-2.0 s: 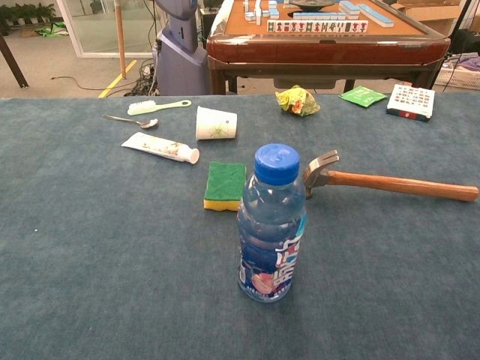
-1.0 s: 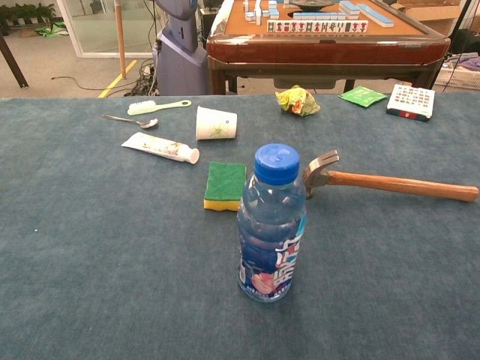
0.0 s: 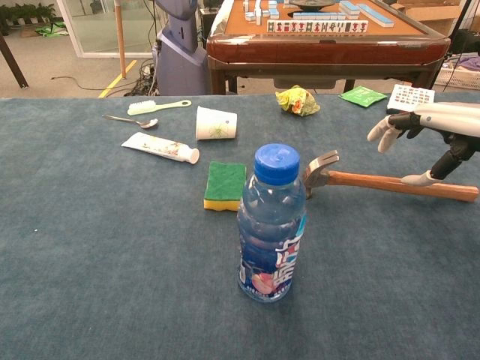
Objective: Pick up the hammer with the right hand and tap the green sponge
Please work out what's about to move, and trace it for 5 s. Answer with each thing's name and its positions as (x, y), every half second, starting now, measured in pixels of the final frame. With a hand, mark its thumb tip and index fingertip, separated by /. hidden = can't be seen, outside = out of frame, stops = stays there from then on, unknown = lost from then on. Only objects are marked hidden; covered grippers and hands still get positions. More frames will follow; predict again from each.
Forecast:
claw hammer with wooden handle: (381, 182) (381, 182) (381, 182) (381, 182) (381, 182) (381, 182) (380, 181) (380, 180) (381, 181) (381, 179) (378, 170)
right robot hand: (402, 180)/(369, 139) (365, 184)/(341, 161) (359, 186)/(339, 173) (361, 185)/(341, 175) (359, 186)/(340, 176) (359, 181)/(339, 178) (359, 179)/(338, 185) (356, 182)/(337, 182) (359, 184)/(343, 190) (359, 184)/(345, 190) (357, 176)/(344, 182)

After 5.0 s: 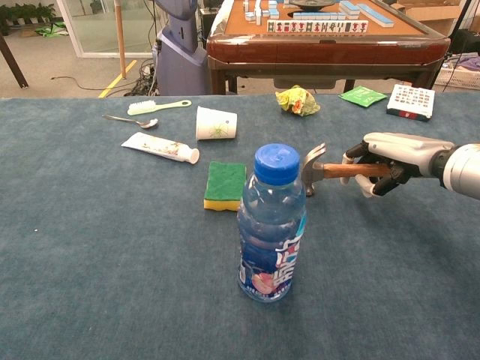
claw hammer with wooden handle: (378, 170) (377, 164) (369, 150) (350, 137) (316, 139) (297, 157) (305, 127) (300, 148) (294, 135) (330, 127) (343, 148)
right robot hand: (357, 176)/(344, 182) (355, 170)/(342, 176) (348, 157)/(334, 163) (331, 143)/(317, 152) (296, 146)/(283, 152) (273, 166)/(261, 171) (285, 135)/(271, 142) (275, 155)/(263, 162) (274, 141)/(260, 148) (311, 132)/(294, 138) (323, 153)/(307, 159)

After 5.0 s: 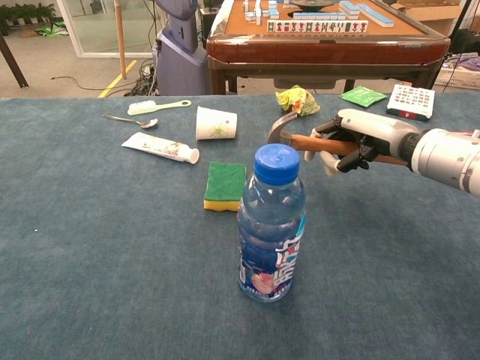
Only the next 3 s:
claw hammer with wooden handle: (343, 148) (317, 141) (301, 151) (324, 137) (354, 136) (365, 170) (369, 193)
right robot hand: (323, 153)/(307, 159) (296, 146)/(282, 152) (279, 154)/(266, 161) (304, 141)/(289, 148) (333, 142)/(320, 149) (338, 163)/(324, 130) (384, 153)/(366, 89)

